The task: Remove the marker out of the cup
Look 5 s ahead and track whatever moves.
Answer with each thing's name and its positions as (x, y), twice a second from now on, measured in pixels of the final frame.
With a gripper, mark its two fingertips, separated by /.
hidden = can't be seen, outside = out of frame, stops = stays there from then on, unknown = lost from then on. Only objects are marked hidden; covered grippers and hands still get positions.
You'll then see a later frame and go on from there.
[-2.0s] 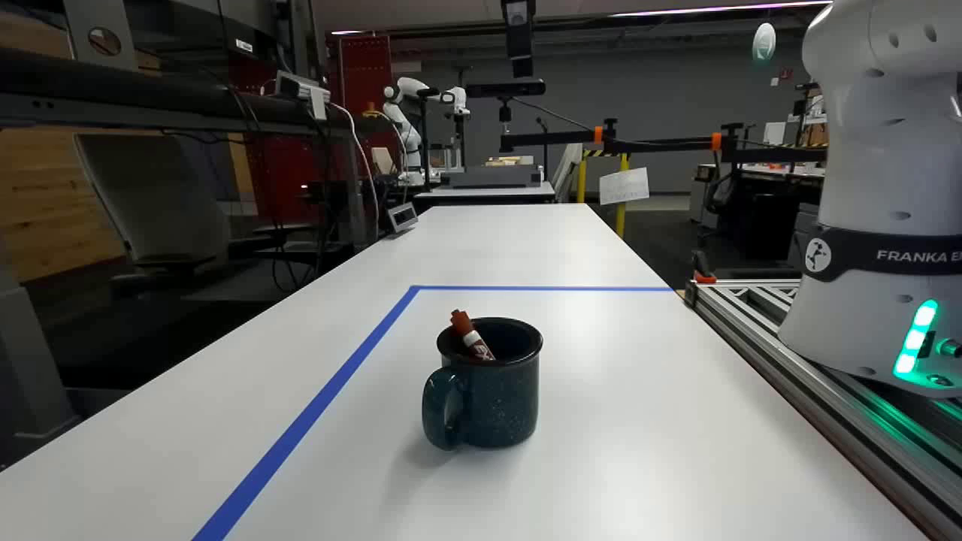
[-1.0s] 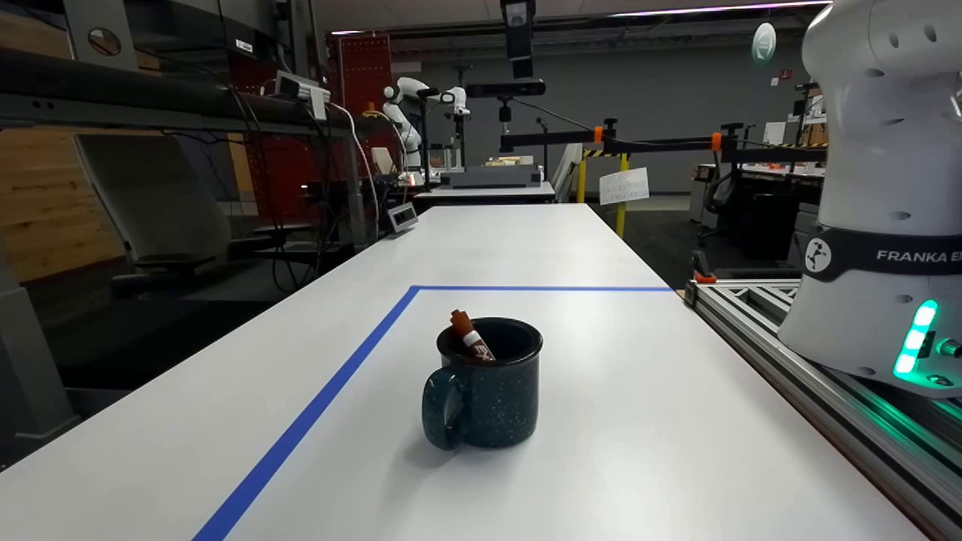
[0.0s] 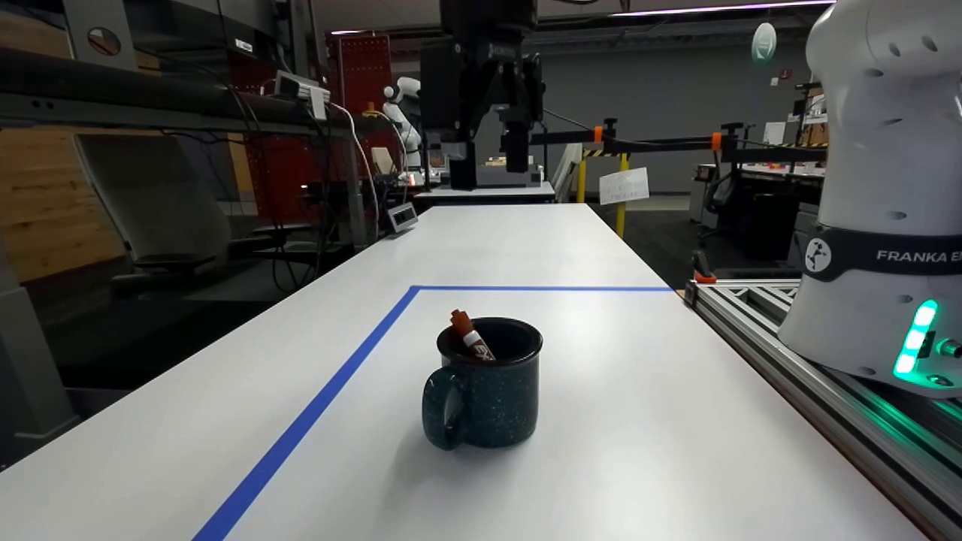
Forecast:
gripper: (514, 173)/(467, 191) (504, 194)/(446, 207) (516, 229)/(461, 252) (507, 259)/(467, 277) (503, 276)/(464, 294) (500, 292)/(463, 311) (487, 292)/(447, 311) (482, 301)/(442, 320) (466, 308)/(430, 327) (462, 317)/(427, 336) (455, 323)/(429, 337)

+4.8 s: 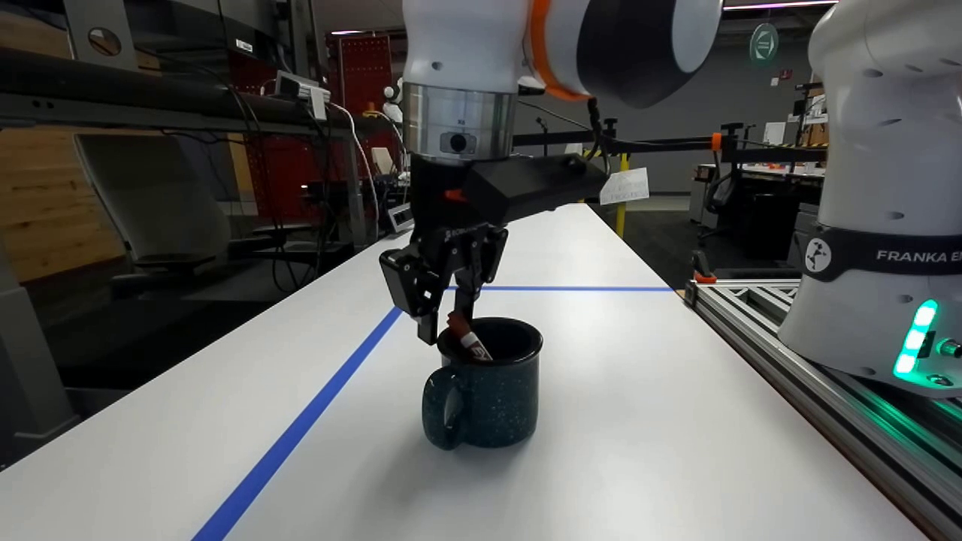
gripper: (460, 321)/(428, 339) (447, 326)/(433, 334) (456, 324)/(423, 342) (441, 336)/(437, 338) (445, 341)/(442, 342) (495, 301)/(453, 323) (534, 301)/(479, 333) (559, 247)/(527, 262) (533, 260)/(500, 276) (516, 290)/(495, 305) (514, 308)/(503, 319)

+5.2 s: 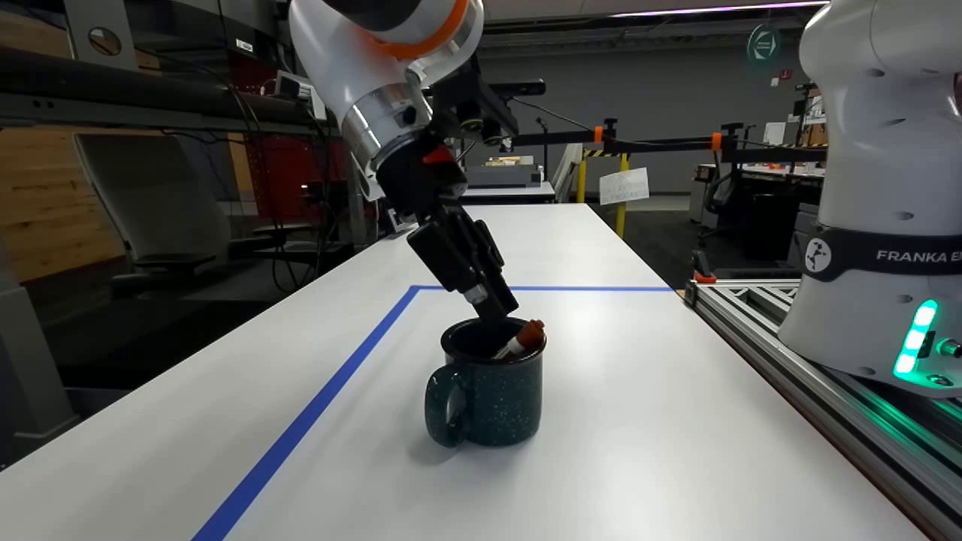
marker with red-brown cap: (498, 367) (498, 367) (498, 367) (498, 367) (499, 366) (499, 361) (496, 302) (475, 251) (477, 270) (480, 291) (493, 317)
gripper: (510, 312)/(500, 322) (507, 323)/(499, 333) (517, 326)/(512, 338) (521, 328)/(519, 343) (526, 338)/(525, 346) (526, 337)/(524, 344) (521, 277)/(518, 282) (501, 235)/(496, 241) (492, 278)/(484, 285) (498, 293)/(488, 297) (508, 324)/(496, 328)

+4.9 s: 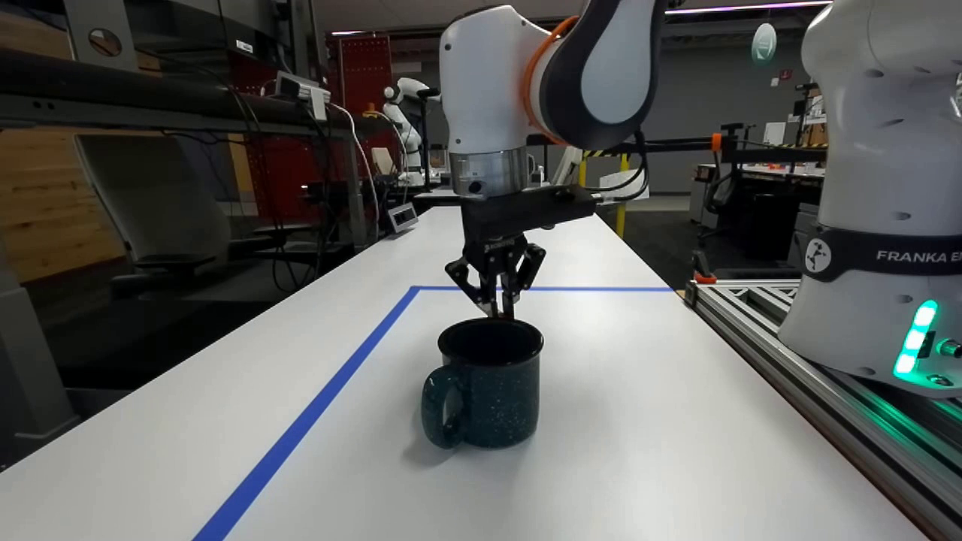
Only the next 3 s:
gripper: (506, 318)/(494, 321) (504, 346)/(491, 349) (504, 334)/(457, 346) (507, 261)/(445, 282) (488, 195)/(439, 213) (483, 180)/(442, 196) (483, 180)/(442, 196)

